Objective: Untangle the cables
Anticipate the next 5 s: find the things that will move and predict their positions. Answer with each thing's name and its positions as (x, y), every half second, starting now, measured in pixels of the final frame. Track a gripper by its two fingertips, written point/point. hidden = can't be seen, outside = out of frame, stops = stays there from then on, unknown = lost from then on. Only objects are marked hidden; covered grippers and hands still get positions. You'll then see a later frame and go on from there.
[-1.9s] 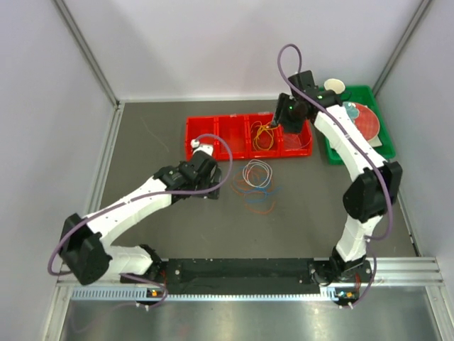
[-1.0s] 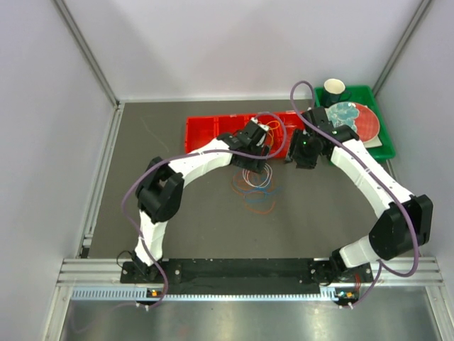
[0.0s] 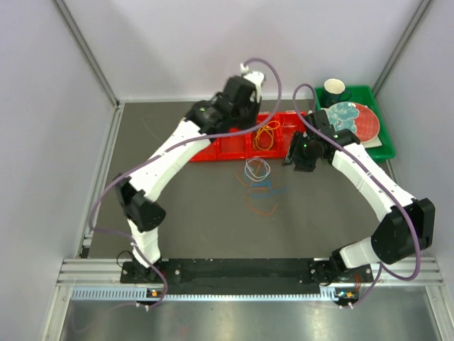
orange cable: (257, 176) (258, 162) (257, 164) (256, 165) (255, 165) (254, 164) (247, 157) (238, 114) (240, 84) (240, 88) (239, 80)
blue cable: (264, 188) (266, 188) (266, 188) (266, 188) (266, 188) (265, 187) (260, 184) (253, 185) (250, 186) stops
white cable: (257, 169) (256, 172) (254, 173) (253, 173) (253, 173) (253, 172) (251, 170) (243, 170) (238, 170) stops
robot's left gripper: (255, 123)/(255, 123) (240, 95)/(240, 95) (242, 105)/(242, 105) (238, 110)/(238, 110) (236, 113)/(236, 113) (235, 113)/(235, 113) (225, 114)/(225, 114) (217, 125)/(217, 125) (207, 141)/(234, 141) (205, 156)/(231, 157) (177, 184)/(203, 184)
robot's right gripper: (284, 164)/(294, 168) (264, 145)/(275, 151) (262, 147)/(275, 156) (255, 160)/(267, 173) (245, 152)/(255, 167) (246, 164)/(246, 165) (236, 121)/(236, 121) (230, 65)/(230, 65) (238, 34)/(238, 34) (240, 31)/(240, 31) (238, 23)/(238, 23)

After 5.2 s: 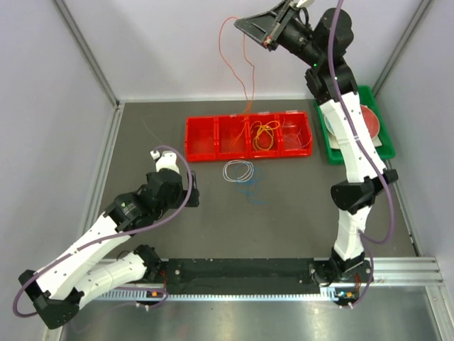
orange cable: (238, 77) (228, 84) (233, 92) (233, 116) (232, 126) (235, 133) (235, 136) stops
robot's right gripper: (235, 22)/(235, 22) (229, 33)/(229, 33) (232, 46)/(232, 46) (231, 77)/(231, 77) (226, 95)/(226, 95) (232, 115)/(232, 115) (232, 126)/(232, 126) (222, 126)/(229, 130) (221, 108)/(234, 113) (241, 122)/(251, 125) (245, 132)/(254, 134)

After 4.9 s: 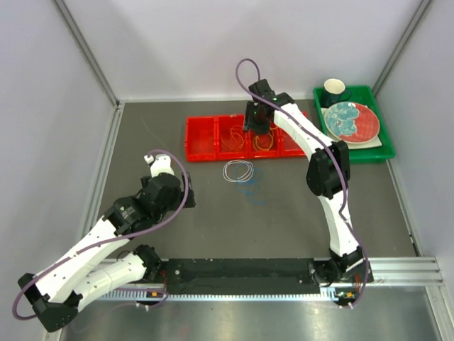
blue cable: (250, 186) (250, 186) (250, 186) (250, 186) (250, 186) (250, 186) (250, 186) (249, 186) (246, 152) (226, 106) (216, 92)
white cable: (238, 170) (238, 170) (238, 170) (238, 170) (238, 170) (238, 170) (238, 170) (238, 170) (236, 165) (231, 162) (234, 172)
robot's left gripper: (166, 195)/(192, 193) (166, 195)/(192, 193) (166, 195)/(192, 193) (173, 195)/(198, 194) (205, 181)/(226, 186) (227, 177)/(243, 182) (227, 175)/(240, 179) (234, 173)/(234, 173) (237, 135)/(237, 135) (214, 76)/(214, 76) (200, 61)/(200, 61)
robot's right gripper: (245, 133)/(255, 135) (242, 134)/(251, 136) (239, 133)/(248, 135) (251, 141)/(261, 142) (267, 165)/(276, 167) (276, 175)/(284, 176) (279, 178)/(287, 179) (276, 176)/(284, 177) (270, 174)/(278, 175) (267, 173)/(274, 175) (255, 169)/(264, 172)

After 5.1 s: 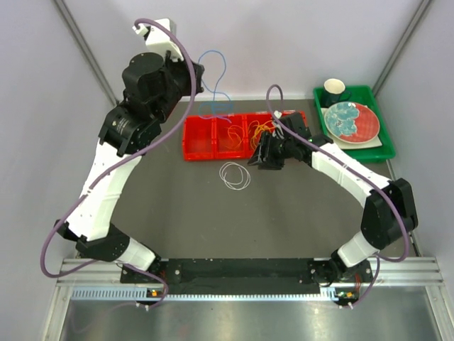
blue cable: (214, 91) (190, 96) (197, 123) (202, 132) (199, 140) stops
robot's left gripper: (201, 67)/(201, 67) (177, 81)/(177, 81) (184, 104)/(184, 104) (188, 113)/(192, 111) (180, 118)/(200, 109) (200, 147)/(220, 144) (214, 169)/(230, 169) (217, 178)/(225, 178) (222, 179)/(222, 179) (220, 165)/(220, 165) (214, 141)/(214, 141)
robot's right gripper: (249, 164)/(258, 167) (251, 170)/(260, 173) (254, 174)/(262, 177) (253, 172)/(261, 175) (253, 172)/(262, 175) (261, 176)/(269, 179) (266, 186)/(274, 189) (267, 186)/(275, 189) (265, 184)/(272, 187) (263, 184)/(269, 186) (251, 177)/(258, 180)

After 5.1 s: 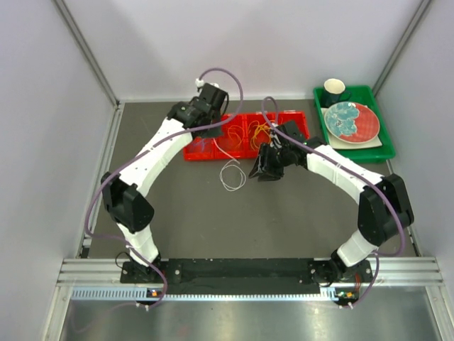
white cable: (231, 170) (214, 147) (195, 126) (195, 125) (201, 111) (190, 116) (191, 123) (192, 132) (196, 132) (200, 133) (202, 134)
robot's left gripper: (212, 134)/(212, 134) (187, 91)/(187, 91) (163, 43)/(163, 43) (158, 8)/(158, 8) outside outside outside (153, 50)/(153, 50) (170, 60)/(170, 60) (210, 81)/(210, 81) (205, 83)/(205, 83)

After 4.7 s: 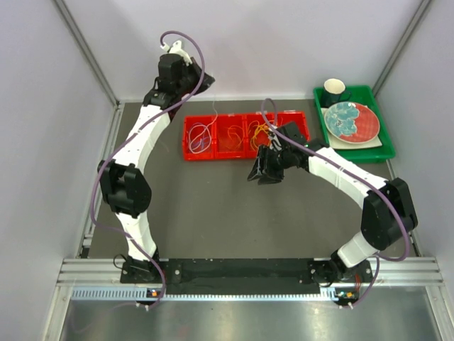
robot's left gripper: (213, 79)/(213, 79) (193, 102)/(193, 102) (195, 121)/(195, 121) (196, 132)/(200, 130) (181, 122)/(201, 113) (167, 141)/(189, 132) (146, 176)/(169, 168) (139, 180)/(163, 173) (147, 168)/(169, 165) stops
robot's right gripper: (249, 179)/(258, 183) (250, 182)/(259, 185) (249, 182)/(258, 186) (247, 181)/(256, 184) (243, 167)/(253, 169) (237, 130)/(260, 132) (264, 156)/(289, 154) (264, 162)/(287, 156) (273, 167)/(297, 159) (279, 170)/(303, 162) (301, 165)/(325, 162)

